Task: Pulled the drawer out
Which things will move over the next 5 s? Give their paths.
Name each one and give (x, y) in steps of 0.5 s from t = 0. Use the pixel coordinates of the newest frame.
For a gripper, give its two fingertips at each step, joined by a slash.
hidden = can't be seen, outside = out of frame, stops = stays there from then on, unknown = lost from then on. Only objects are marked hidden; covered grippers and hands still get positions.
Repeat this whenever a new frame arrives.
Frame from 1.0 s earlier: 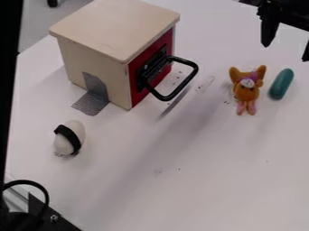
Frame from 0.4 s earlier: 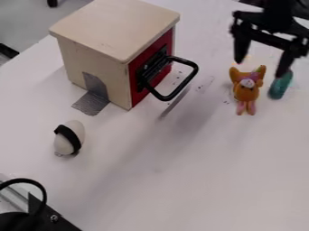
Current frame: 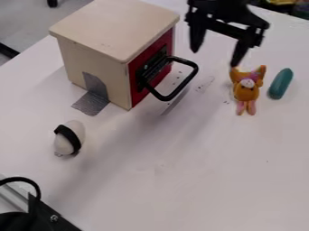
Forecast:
wooden drawer with red front and black handle: (131, 57) (131, 57) (131, 57) (131, 57) (132, 57) (133, 58) (141, 61) (147, 64) (154, 67) (159, 69) (168, 73)
black robot gripper: (195, 52)/(233, 67) (174, 56)/(211, 68) (164, 69)/(197, 85) (161, 85)/(190, 102) (166, 95)/(186, 106) (174, 100)/(184, 106) (184, 106)/(192, 111) (191, 110)/(198, 115) (198, 112)/(206, 118) (204, 114)/(213, 120) (214, 118)/(223, 124)

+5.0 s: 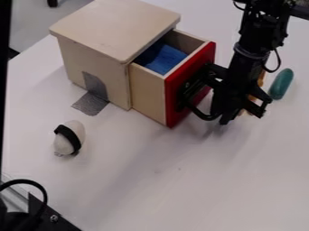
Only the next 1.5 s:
wooden drawer with red front and black handle: (168, 73) (195, 86) (219, 87) (243, 88)
black robot gripper: (214, 118)/(223, 124) (238, 130)/(249, 140) (248, 112)/(270, 130) (257, 94)/(291, 120)

